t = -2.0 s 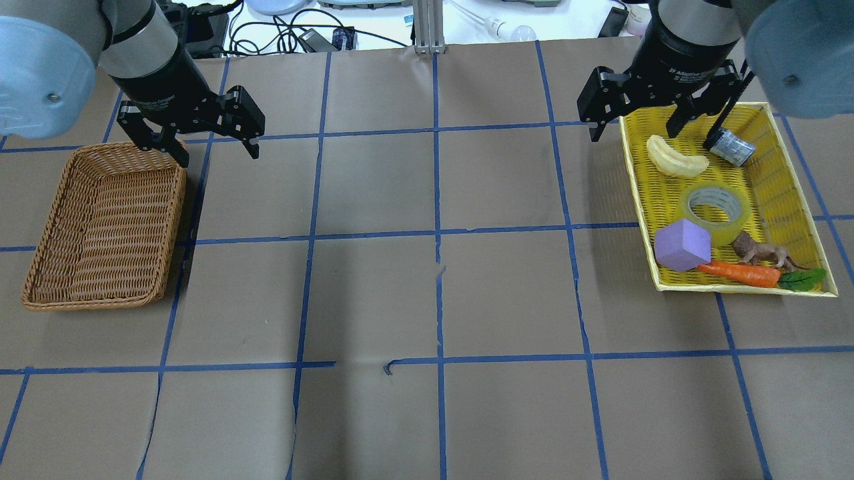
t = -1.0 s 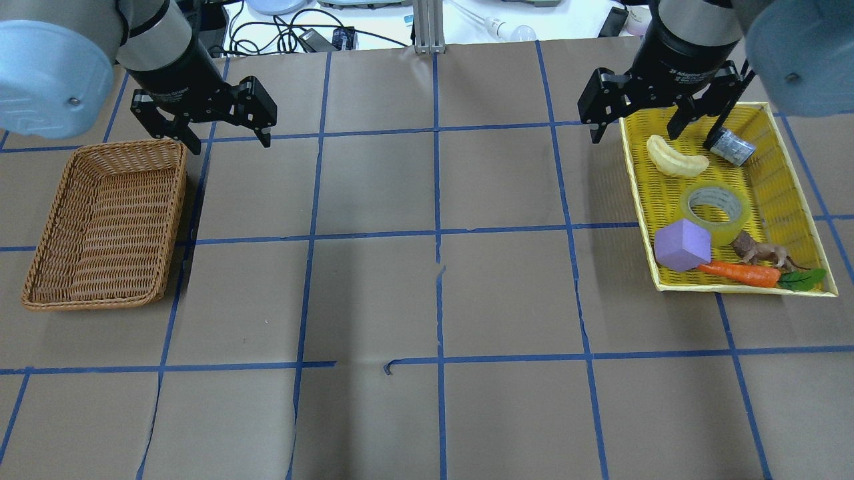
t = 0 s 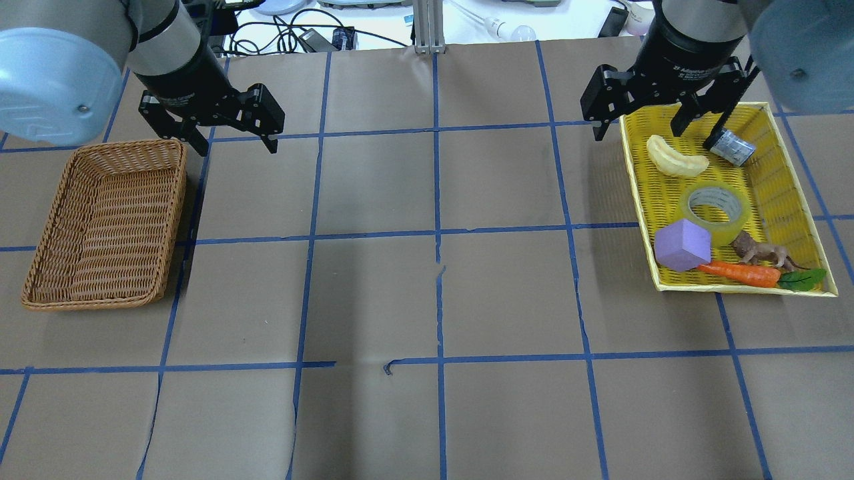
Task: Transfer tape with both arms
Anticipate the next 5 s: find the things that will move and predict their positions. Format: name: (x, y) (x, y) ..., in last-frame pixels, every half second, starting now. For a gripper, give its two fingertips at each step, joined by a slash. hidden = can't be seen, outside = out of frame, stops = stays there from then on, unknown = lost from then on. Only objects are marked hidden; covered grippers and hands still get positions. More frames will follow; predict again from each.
yellow tape roll: (713, 213) (713, 213) (713, 213) (713, 213) (713, 213) (714, 210) (699, 181) (658, 116) (535, 153) (445, 188) (430, 211)
robot's right gripper: (600, 133)/(672, 130) (601, 133)/(673, 130) (642, 132)/(713, 128) (713, 157)/(772, 148) (715, 194)/(763, 183) (726, 207)/(749, 202) (736, 175)/(747, 172) (684, 111)/(695, 109) (537, 139)/(548, 138) (459, 191)/(470, 190) (451, 206)/(461, 204)

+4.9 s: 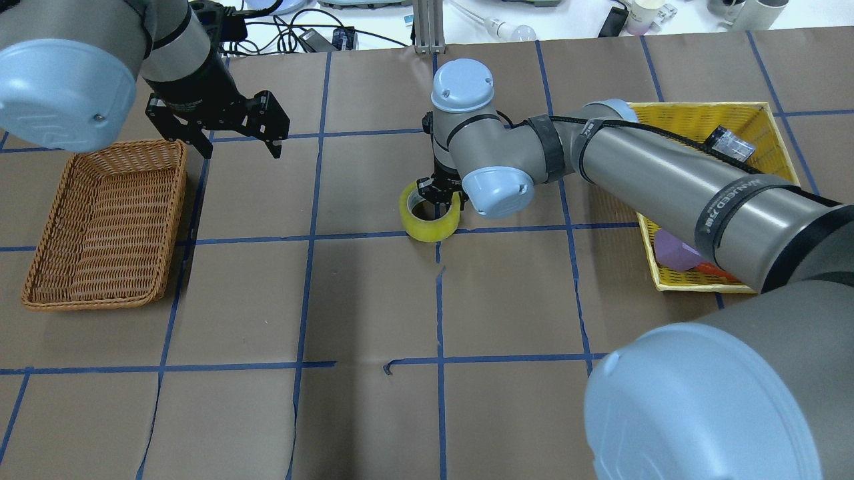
yellow tape roll: (430, 211) (431, 212) (431, 212) (431, 212) (431, 212) (431, 212) (431, 212) (417, 210) (352, 182) (255, 156) (153, 181)
robot's left gripper: (213, 153)/(276, 152) (213, 154)/(275, 152) (221, 153)/(283, 151) (273, 172)/(330, 165) (336, 198)/(387, 190) (371, 204)/(416, 195) (387, 219)/(429, 211) (399, 215)/(410, 214) (340, 186)/(352, 185) (225, 157)/(238, 156) (107, 184)/(119, 183)
robot's right gripper: (452, 205)/(462, 204) (440, 191)/(471, 186) (454, 155)/(509, 147) (528, 134)/(594, 125) (551, 124)/(620, 116) (555, 118)/(625, 111) stops

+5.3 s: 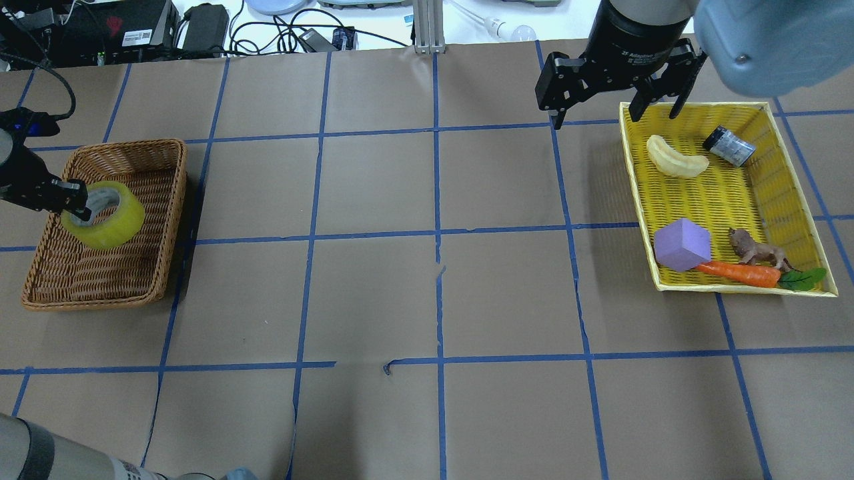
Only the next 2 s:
yellow tape roll: (103, 215) (106, 230) (108, 240) stops
robot's left gripper: (76, 215)/(88, 214) (69, 234)/(89, 233) (52, 203)/(102, 199) (132, 169)/(186, 160) (229, 176)/(289, 167)

